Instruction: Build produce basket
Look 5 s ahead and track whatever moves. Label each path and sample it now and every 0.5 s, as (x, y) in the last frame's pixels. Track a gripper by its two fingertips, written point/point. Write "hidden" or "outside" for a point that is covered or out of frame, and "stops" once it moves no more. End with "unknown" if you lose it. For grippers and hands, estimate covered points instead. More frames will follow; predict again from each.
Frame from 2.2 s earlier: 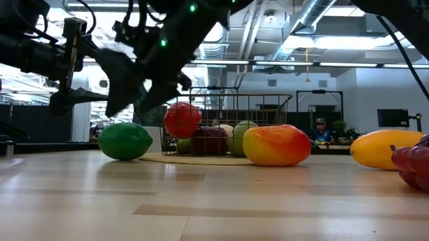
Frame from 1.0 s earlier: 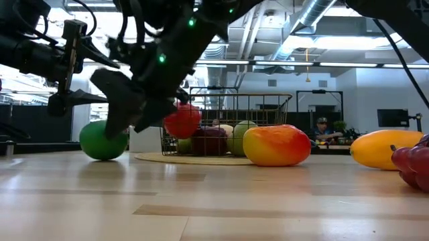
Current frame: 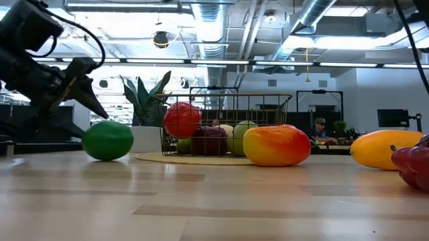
green lime: (107, 141) (116, 141) (125, 141) (135, 140) (137, 140) (137, 140) (165, 139) (228, 141) (299, 143) (352, 145) (348, 145)
robot's left gripper: (92, 135)/(107, 117) (101, 138)/(114, 120) (126, 122)/(139, 94) (87, 90)/(98, 59) (100, 106)/(113, 94) (118, 129)/(131, 120) (134, 154)/(147, 142) (159, 129)/(171, 112) (155, 131)/(166, 112) (146, 134)/(161, 103) (140, 137)/(158, 101)
robot's right gripper: outside/(164, 6) outside outside/(194, 4) (176, 2)/(208, 23) (167, 10)/(201, 31) (163, 10)/(198, 31) outside/(201, 26) (184, 38)/(225, 53) outside/(343, 22) (319, 13)/(351, 35) outside/(395, 2)

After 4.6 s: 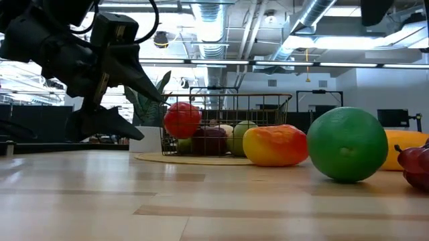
green lime: (347, 145) (348, 145) (348, 145) (343, 145) (334, 143) (318, 126) (289, 73) hidden hidden hidden (215, 77)
robot's left gripper: (143, 135)/(160, 102) (139, 138)/(156, 102) (139, 138)/(156, 102) (138, 139)/(155, 103) (136, 142)/(152, 109) (135, 143)/(152, 109) (136, 143)/(153, 109) (137, 143)/(155, 109) (138, 142)/(156, 109) (129, 152)/(147, 123) (116, 162)/(132, 136)
robot's right gripper: (323, 9)/(361, 31) outside/(409, 3) (342, 63)/(408, 74) (313, 108)/(384, 118) (298, 134)/(365, 144) (290, 137)/(345, 142) (260, 69)/(311, 87) outside outside (241, 10)/(262, 26) (201, 69)/(221, 80)

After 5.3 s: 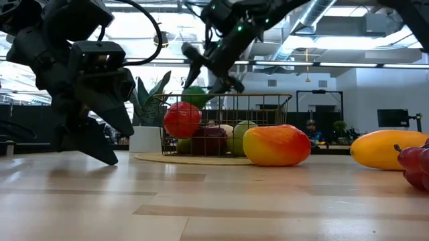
green lime: (194, 98) (197, 104) (199, 109) (204, 113) (207, 115) stops
yellow-orange mango: (394, 150) (394, 150) (394, 150) (394, 150) (394, 150) (394, 150) (394, 150) (397, 149) (394, 148) (381, 128) (279, 40)
robot's left gripper: (114, 164)/(128, 139) (114, 165)/(129, 141) (117, 163)/(132, 139) (119, 162)/(134, 138) (121, 161)/(136, 137) (121, 161)/(137, 135) (122, 161)/(138, 135) stops
robot's right gripper: (186, 88)/(204, 99) (186, 98)/(204, 107) (183, 97)/(206, 108) (201, 61)/(223, 77) outside/(297, 16) (392, 24)/(395, 37) (417, 99)/(404, 104) (414, 147)/(401, 143) (404, 153)/(398, 150) (381, 133)/(382, 139) (270, 5)/(275, 42)

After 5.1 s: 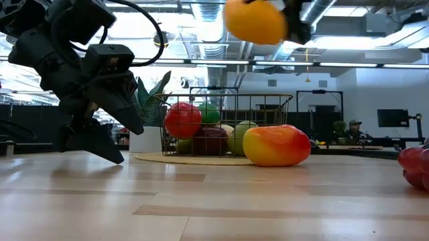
yellow-orange mango: (255, 20) (254, 62) (257, 92) (258, 105) (257, 107) (255, 109) (269, 120) stops
red and yellow mango: (277, 145) (277, 145) (277, 145) (277, 145) (277, 145) (277, 145) (277, 145) (277, 145) (278, 145) (283, 144) (288, 142)
robot's right gripper: (247, 5)/(256, 37) (236, 49)/(251, 63) (245, 85)/(264, 95) (244, 101)/(265, 110) (244, 102)/(264, 110) (241, 101)/(267, 112) (242, 80)/(267, 94) (251, 49)/(269, 73) (272, 72)/(270, 88) (283, 125)/(271, 124) (292, 148)/(278, 140)

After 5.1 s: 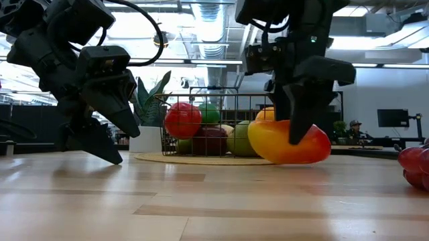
red and yellow mango: (289, 142) (258, 74) (240, 39) (240, 74) (236, 102) (237, 109) (235, 119) stops
bunch of red grapes: (420, 165) (420, 165) (420, 165) (420, 165) (420, 165) (420, 165) (420, 165) (420, 165) (420, 165) (420, 165) (420, 147)
robot's right gripper: (293, 145)/(280, 139) (272, 100)/(269, 108) (231, 21)/(244, 33) (226, 69)/(243, 77) (223, 97)/(242, 103) (222, 98)/(246, 105) (227, 81)/(251, 91) outside outside outside outside

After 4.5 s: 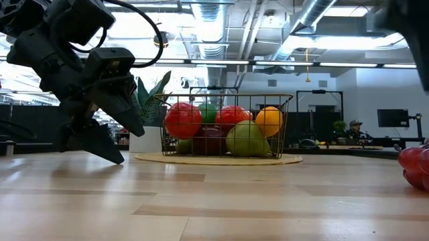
bunch of red grapes: (420, 165) (420, 146) (415, 137) (321, 28) (256, 18) (234, 57) (232, 87) (231, 104) (230, 120) stops
robot's left gripper: (124, 160)/(142, 136) (125, 159)/(144, 135) (125, 159)/(144, 135) (125, 159)/(144, 135) (124, 160)/(143, 136) (123, 161)/(142, 137) (122, 161)/(141, 138) (123, 160)/(142, 137) (121, 159)/(139, 133) (157, 16)/outside outside
robot's right gripper: outside outside outside outside/(332, 7) outside (234, 55)/(235, 57) (227, 88)/(228, 88) (228, 90)/(229, 90) (216, 46)/(221, 51) outside outside

